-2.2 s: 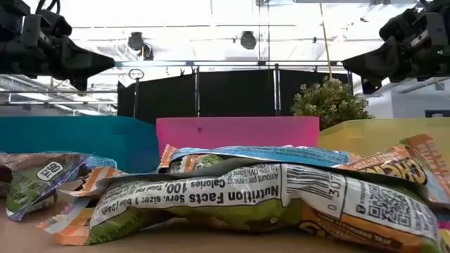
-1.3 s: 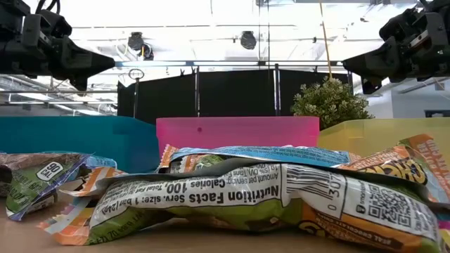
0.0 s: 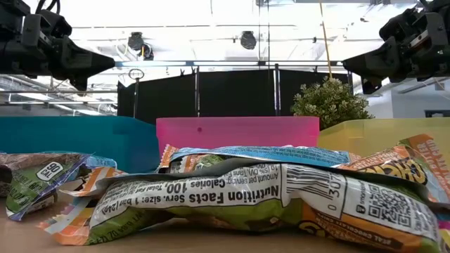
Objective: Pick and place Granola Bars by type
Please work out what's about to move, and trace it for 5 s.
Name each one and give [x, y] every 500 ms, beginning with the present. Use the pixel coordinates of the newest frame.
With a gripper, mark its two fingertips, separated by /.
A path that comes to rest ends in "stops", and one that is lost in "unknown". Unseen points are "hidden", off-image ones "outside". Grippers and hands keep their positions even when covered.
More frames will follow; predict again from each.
orange granola bar with blue stripe: [259, 167] [259, 167] [259, 167] [259, 167] [259, 167] [259, 167] [259, 167] [259, 167] [253, 167] [245, 167] [248, 167]
granola bar with nutrition label: [252, 201] [252, 201] [252, 201] [252, 201] [252, 201] [252, 201] [252, 201] [252, 201] [248, 203] [241, 208] [242, 208]
orange Chewy granola bar: [394, 172] [394, 172] [394, 172] [394, 172] [394, 172] [394, 172] [394, 172] [394, 172] [395, 172] [403, 173] [407, 173]
robot's left gripper: [114, 62]/[113, 61] [114, 62]/[113, 61] [114, 62]/[113, 60] [110, 53]/[108, 51] [101, 50]/[82, 43] outside outside [161, 45]/[87, 28] [245, 142]/[209, 153] [212, 153]/[164, 163] [211, 142]/[166, 148]

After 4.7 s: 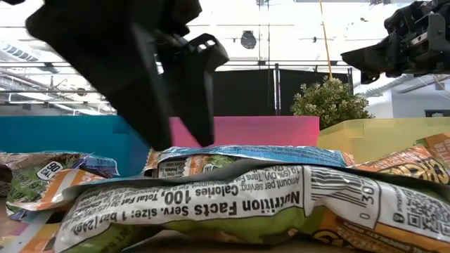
orange granola bar with blue stripe: [248, 167] [248, 167] [251, 166] [257, 164] [269, 70] hidden hidden hidden hidden hidden hidden
robot's left gripper: [211, 142]/[165, 148] [200, 154]/[144, 160] [207, 156]/[175, 164] [200, 157]/[199, 158] [215, 62]/[214, 62] [212, 104]/[212, 104] [209, 138]/[207, 141] [159, 61]/[136, 64] outside outside outside
robot's right gripper: [345, 71]/[345, 71] [345, 72]/[345, 72] [345, 72]/[345, 72] [344, 72]/[344, 72] [344, 71]/[344, 71] [344, 65]/[344, 65] [344, 65]/[344, 65] [344, 59]/[344, 59] [344, 59]/[344, 59] [345, 55]/[345, 55] [345, 52]/[345, 52]

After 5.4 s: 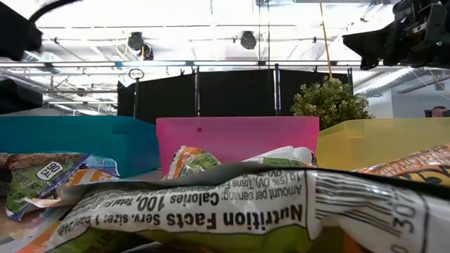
robot's left gripper: outside outside [71, 130]/[69, 131] [81, 136]/[68, 141] [98, 39]/[93, 38] [105, 80]/[104, 80] [106, 84]/[105, 84] [92, 73]/[87, 73] [95, 58]/[89, 58] stops
robot's right gripper: [345, 53]/[345, 53] [345, 53]/[345, 53] [344, 57]/[344, 57] [341, 72]/[341, 72] [339, 70]/[339, 70] [335, 51]/[335, 51] [332, 15]/[332, 15] outside outside outside outside

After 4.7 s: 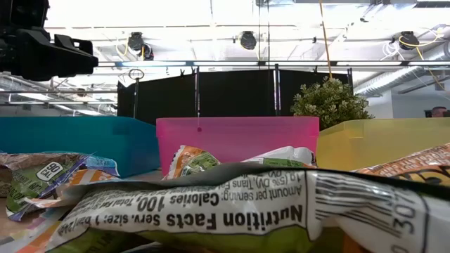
robot's left gripper: [95, 58]/[90, 58] [95, 61]/[90, 61] [95, 64]/[89, 63] [102, 65]/[98, 65] [103, 63]/[99, 62] [103, 63]/[99, 62] [103, 63]/[99, 61] [105, 61]/[101, 59] [113, 47]/[110, 45] [159, 43]/[155, 41] [183, 28]/outside
robot's right gripper: outside outside outside [414, 72]/[412, 72] [412, 173]/[410, 172] [412, 157]/[405, 156] [392, 54]/[385, 59] [354, 32]/[354, 32] [351, 55]/[351, 56] [349, 59]/[349, 59] [349, 59]/[349, 59]

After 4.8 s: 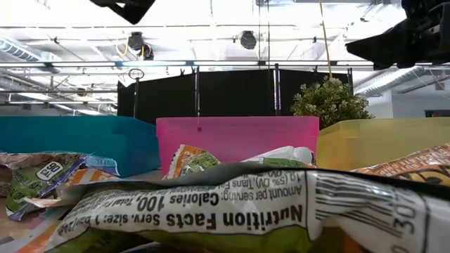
white and orange granola bar: [276, 165] [276, 165] [276, 165] [276, 165] [277, 165] [286, 164] [253, 68] [246, 80] hidden hidden hidden
robot's left gripper: outside [187, 85]/outside [172, 156]/[82, 163] [244, 120]/[232, 117] [250, 168]/[234, 190] [248, 196]/[240, 211] [236, 115]/[232, 115] [242, 61]/[242, 61] [242, 150]/[242, 152] [202, 30]/[200, 23] [92, 0]/outside
robot's right gripper: [349, 58]/[349, 58] [349, 59]/[349, 59] [349, 59]/[349, 59] [349, 60]/[349, 60] [349, 60]/[349, 60] [349, 60]/[349, 60] [349, 61]/[349, 61] [349, 62]/[349, 62] [349, 65]/[349, 65] stops

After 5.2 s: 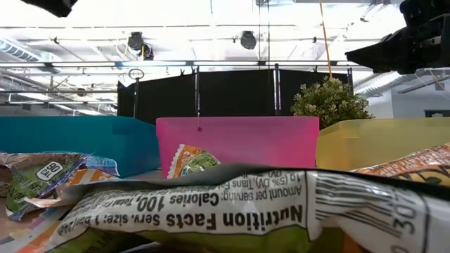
green and purple granola bar: [34, 181] [34, 181] [34, 181] [36, 180] [50, 115] [62, 20] hidden hidden hidden hidden hidden
robot's left gripper: [73, 12]/[71, 10] [98, 44]/[98, 44] [52, 84]/[10, 71] [25, 174]/outside outside [96, 66]/[93, 66] [71, 148]/[67, 149] [121, 74]/[112, 69] [112, 41]/[111, 41] [113, 52]/[113, 52] [105, 45]/[101, 44]
robot's right gripper: [349, 67]/[349, 67] [349, 67]/[349, 67] [349, 68]/[349, 68] [350, 70]/[350, 70] [350, 70]/[350, 70] [350, 70]/[350, 70] [351, 69]/[351, 69] [350, 66]/[350, 66] [347, 27]/[347, 27] outside outside

